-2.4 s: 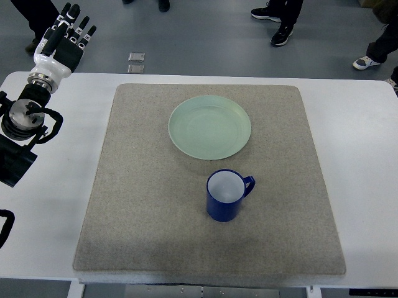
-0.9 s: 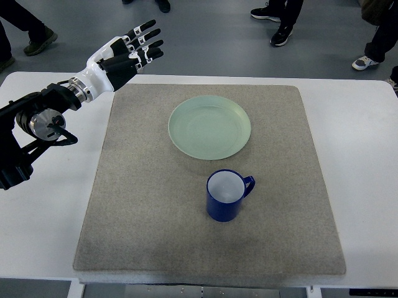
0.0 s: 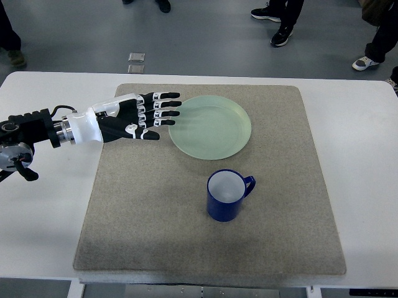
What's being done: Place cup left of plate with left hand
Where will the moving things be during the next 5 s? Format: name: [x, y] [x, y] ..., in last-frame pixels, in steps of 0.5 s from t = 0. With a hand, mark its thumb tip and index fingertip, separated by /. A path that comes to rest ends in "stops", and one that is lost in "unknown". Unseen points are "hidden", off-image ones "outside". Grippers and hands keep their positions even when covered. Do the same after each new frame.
blue mug: [226, 195] [226, 195] [226, 195] [226, 195] [226, 195] [226, 195] [227, 196] [227, 197] [228, 199] [229, 202] [231, 204]
black and white robot hand: [159, 137]/[180, 95] [156, 160]/[178, 117] [167, 193]/[197, 146] [184, 203]/[216, 156] [195, 207]/[225, 161] [206, 212]/[237, 165] [211, 214]/[242, 168] [212, 216]/[243, 170] [214, 214]/[242, 175] [217, 214]/[243, 180] [220, 218]/[247, 181]

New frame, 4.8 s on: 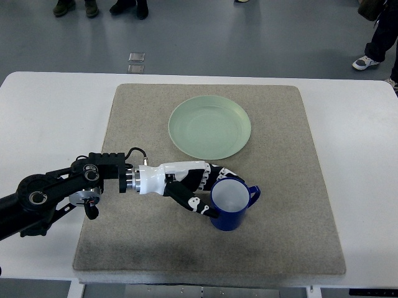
blue mug: [231, 204] [231, 204] [233, 205] [234, 204] [234, 196] [218, 167] [201, 137] [166, 111] [141, 93] [131, 100] [129, 102]
black and white robot hand: [218, 215]/[244, 182] [222, 222]/[251, 180] [227, 224]/[254, 184] [232, 222]/[254, 188] [235, 211]/[247, 176] [220, 180]/[228, 145] [205, 149]/[210, 115] [174, 119]/[171, 90] [153, 98]/[143, 73] [144, 106]/[132, 78] [142, 109]/[129, 81]

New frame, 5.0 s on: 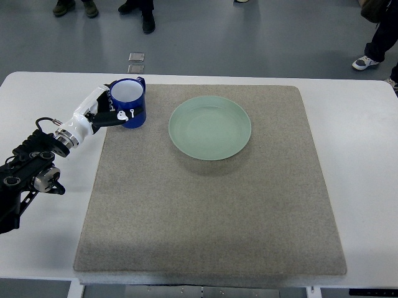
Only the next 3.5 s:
blue mug: [129, 102] [134, 104] [140, 106] stops
black and white robot hand: [142, 109]/[129, 81] [145, 111]/[132, 78] [148, 112]/[136, 76] [129, 97]/[117, 57] [51, 32]/[40, 0] [54, 9]/[43, 0] [78, 25]/[68, 1] [81, 28]/[73, 3]

